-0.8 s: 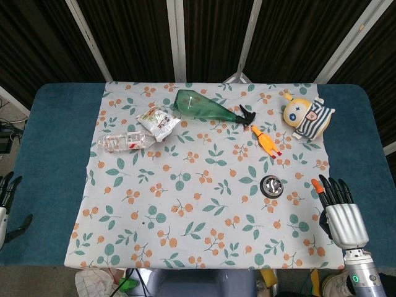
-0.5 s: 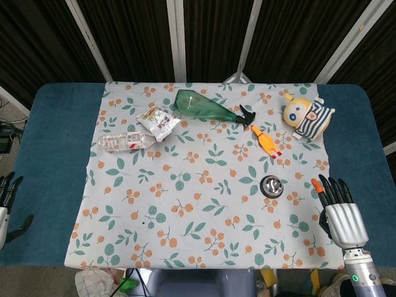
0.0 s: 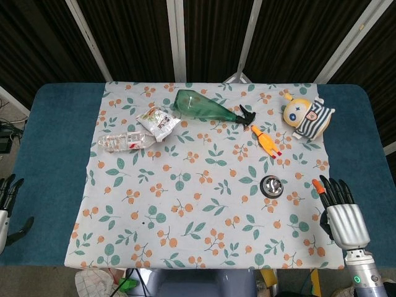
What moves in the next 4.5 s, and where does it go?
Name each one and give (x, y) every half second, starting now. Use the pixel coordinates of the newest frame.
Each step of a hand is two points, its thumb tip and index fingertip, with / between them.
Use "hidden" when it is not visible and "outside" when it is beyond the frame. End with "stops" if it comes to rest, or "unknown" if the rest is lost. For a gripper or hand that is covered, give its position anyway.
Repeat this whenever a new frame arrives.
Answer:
right robot hand: (327, 211)/(314, 181) (312, 204)/(297, 175) (290, 194)/(277, 168) (270, 184)/(260, 161) (270, 185)/(261, 163) (269, 187)/(260, 166) (266, 188)/(256, 167) (272, 185)/(261, 161) (295, 195)/(283, 166) (322, 213)/(310, 182)

